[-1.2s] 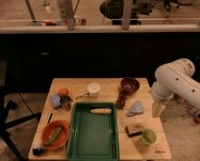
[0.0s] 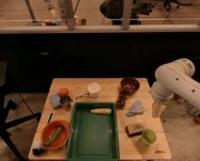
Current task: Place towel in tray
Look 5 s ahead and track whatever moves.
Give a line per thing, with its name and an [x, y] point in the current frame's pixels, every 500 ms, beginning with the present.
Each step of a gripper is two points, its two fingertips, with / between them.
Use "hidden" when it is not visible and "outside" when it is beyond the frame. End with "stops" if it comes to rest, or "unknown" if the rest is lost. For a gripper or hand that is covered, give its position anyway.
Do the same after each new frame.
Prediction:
robot's right gripper: [154, 117]/[149, 94] [152, 116]/[147, 94] [148, 115]/[144, 93] [146, 115]/[143, 94] [143, 117]/[140, 97] [144, 117]/[139, 97] [144, 115]/[136, 95] [143, 116]/[135, 97] [141, 116]/[134, 98] [140, 117]/[133, 99] [140, 119]/[132, 101]

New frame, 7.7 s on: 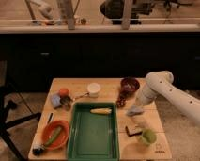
grey-blue towel: [136, 109] [136, 109] [136, 112] [135, 112] [135, 113] [133, 113] [129, 113] [126, 114] [123, 114] [119, 115] [116, 115]
robot's right gripper: [136, 108]/[135, 107] [140, 112]/[134, 101] [141, 120]/[134, 102] [141, 119]/[133, 102] [141, 120]/[133, 103] [139, 116]/[136, 109] [138, 108]/[138, 107] [137, 106]/[136, 105] [136, 105]/[135, 104] [131, 105]/[131, 104] [127, 106]/[126, 105]

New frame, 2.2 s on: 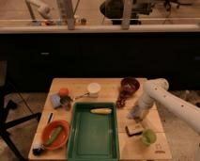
grey-blue towel: [135, 113] [131, 113] [128, 114] [125, 114] [121, 114] [118, 115] [114, 115] [111, 116] [108, 116] [105, 119] [102, 121]
robot's right gripper: [140, 119]/[134, 105] [139, 112]/[137, 109] [138, 107]/[137, 106] [136, 105]/[136, 104] [134, 105]/[133, 104] [130, 105]/[129, 104] [124, 107]/[123, 106] [116, 109]/[115, 108] [110, 112]/[109, 111] [106, 114]/[105, 113] [103, 116]/[102, 115]

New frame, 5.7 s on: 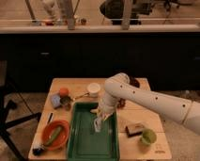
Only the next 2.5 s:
grey-blue towel: [98, 124] [97, 125] [97, 126] [96, 127] [95, 128] [95, 130]
robot's right gripper: [100, 119]/[99, 118] [101, 122]/[97, 118] [101, 124]/[95, 118] [98, 123]/[96, 121] [99, 126]/[95, 122] [100, 128]/[93, 121]

